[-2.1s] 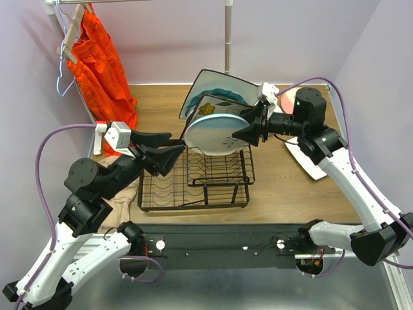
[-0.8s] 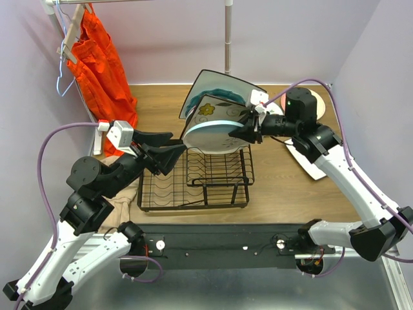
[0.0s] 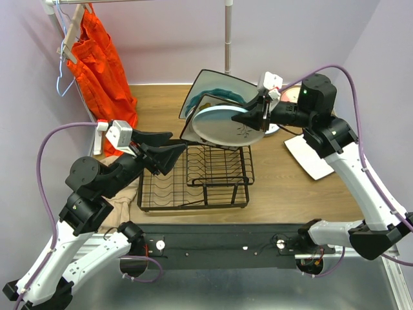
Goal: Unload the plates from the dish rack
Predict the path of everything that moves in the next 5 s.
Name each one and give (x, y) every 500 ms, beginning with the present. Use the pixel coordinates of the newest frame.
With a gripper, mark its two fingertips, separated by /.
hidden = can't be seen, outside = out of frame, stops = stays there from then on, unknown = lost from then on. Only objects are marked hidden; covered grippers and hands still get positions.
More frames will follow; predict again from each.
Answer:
round cream and light-blue plate with sprig: (228, 126) (230, 127) (230, 127) (226, 117) (252, 83) (285, 43) (313, 41) (315, 61) (311, 83) (308, 97) (307, 100)
robot's left gripper: (174, 133)/(186, 144) (174, 133)/(186, 144) (173, 131)/(185, 142) (170, 130)/(181, 141) (166, 129)/(178, 141) (165, 131)/(177, 142) (166, 132)/(178, 143) (176, 133)/(188, 143) stops
robot's right gripper: (232, 117)/(233, 113) (233, 116)/(234, 112) (236, 112)/(238, 109) (237, 100)/(238, 98) (234, 60)/(235, 59) (294, 14)/(295, 15) (331, 39)/(331, 41) (329, 71)/(329, 73) (321, 93)/(321, 96) (319, 98)/(319, 101) (318, 96)/(319, 101)

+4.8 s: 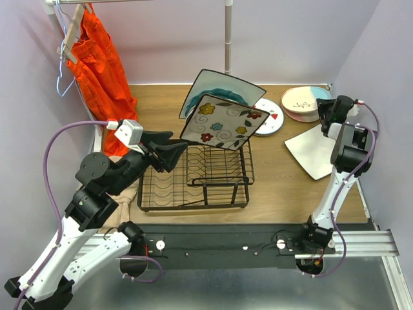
robot's left gripper: (174, 132)/(188, 142) (174, 132)/(188, 142) (172, 133)/(185, 143) (172, 133)/(185, 144) (173, 133)/(186, 143) (174, 132)/(188, 142) (175, 132)/(188, 142) (176, 131)/(189, 142) (171, 131)/(185, 142) (169, 132)/(182, 143) (177, 123)/(189, 134)
robot's right gripper: (318, 100)/(318, 102) (318, 100)/(319, 106) (319, 104)/(322, 110) (320, 103)/(324, 110) (322, 105)/(326, 111) (323, 105)/(328, 113) (322, 109)/(326, 114) (321, 108)/(325, 113) (327, 68)/(339, 81) (302, 84)/(317, 84) (269, 126)/(275, 111)

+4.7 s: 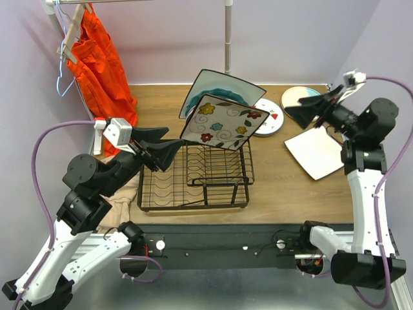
robot's left gripper: (170, 128)/(183, 139) (183, 123)/(195, 135) (191, 118)/(201, 130) (179, 108)/(188, 119) (179, 108)/(189, 122) (189, 109)/(196, 121) (197, 114)/(201, 123) (204, 118)/(206, 124) (206, 120)/(206, 120) (207, 117)/(207, 117) (206, 114)/(206, 114)
robot's right gripper: (286, 108)/(298, 100) (263, 136)/(269, 120) (255, 142)/(261, 126) (250, 141)/(254, 127) (247, 137)/(249, 129) (247, 129)/(247, 129) (247, 129)/(247, 129) (246, 128)/(246, 128) (246, 128)/(246, 128) (246, 125)/(247, 115) (248, 128)/(252, 104)

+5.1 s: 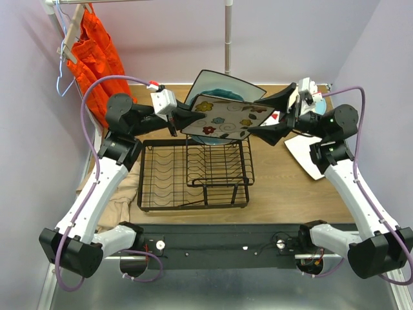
square floral plate: (226, 118) (228, 126) (226, 124) (211, 98) (172, 63) (141, 48) (135, 53) (150, 66) (158, 82) (163, 89) (169, 97)
robot's left gripper: (206, 113)/(206, 113) (206, 124)/(206, 124) (202, 120)/(202, 120) (184, 99)/(184, 99) (152, 75)/(152, 75) (126, 60)/(126, 60) (121, 65)/(121, 65) (140, 79)/(140, 79) (149, 91)/(149, 91) (157, 98)/(157, 98) (162, 104)/(162, 104)
robot's right gripper: (248, 127)/(253, 103) (252, 125)/(257, 100) (261, 120)/(271, 94) (274, 115)/(288, 92) (279, 110)/(293, 89) (279, 112)/(293, 91) (277, 113)/(291, 91) (273, 113)/(287, 93) (273, 117)/(286, 96) stops

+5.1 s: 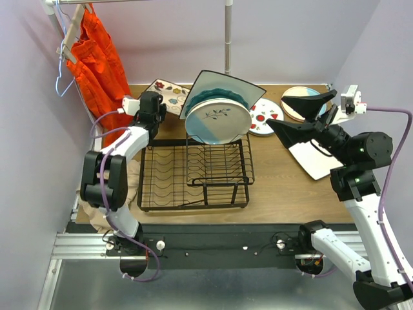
square floral plate: (170, 99) (179, 101) (187, 103) (187, 104) stops
robot's left gripper: (163, 105)/(163, 105) (171, 106)/(171, 106) (181, 107)/(182, 104) (179, 108)/(182, 99) (174, 116)/(178, 105) (160, 101)/(166, 88) (153, 102)/(162, 96) (170, 107)/(179, 115) (184, 115)/(189, 128) (192, 112)/(195, 122) (194, 112)/(197, 121)
robot's right gripper: (269, 117)/(283, 97) (266, 117)/(280, 97) (265, 117)/(279, 97) (266, 118)/(280, 98) (266, 119)/(280, 99) (265, 118)/(279, 99) (258, 124)/(270, 107) (253, 127)/(264, 111) (252, 130)/(263, 113) (251, 130)/(262, 114) (249, 132)/(258, 114)

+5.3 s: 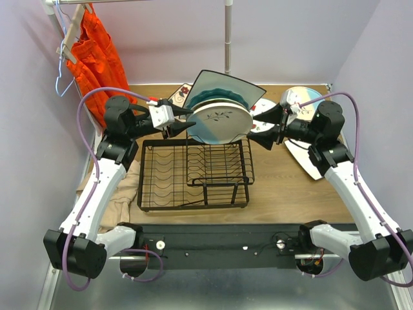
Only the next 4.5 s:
round cream and blue plate with sprig: (219, 123) (219, 123) (218, 123) (218, 123) (218, 125) (217, 126) (216, 126) (215, 117) (217, 107) (220, 100)
robot's left gripper: (194, 112)/(197, 122) (194, 113)/(196, 123) (194, 116)/(197, 125) (195, 117)/(198, 127) (193, 117)/(195, 128) (187, 109)/(191, 120) (186, 110)/(191, 120) (186, 108)/(190, 119) (183, 105)/(189, 116) (171, 96)/(180, 111)
robot's right gripper: (247, 135)/(253, 118) (248, 132)/(251, 120) (249, 124)/(253, 109) (244, 124)/(247, 111) (240, 125)/(242, 114) (232, 123)/(233, 117) (232, 123)/(232, 120) (229, 111)/(229, 108) (234, 106)/(235, 102) (238, 102)/(239, 98)

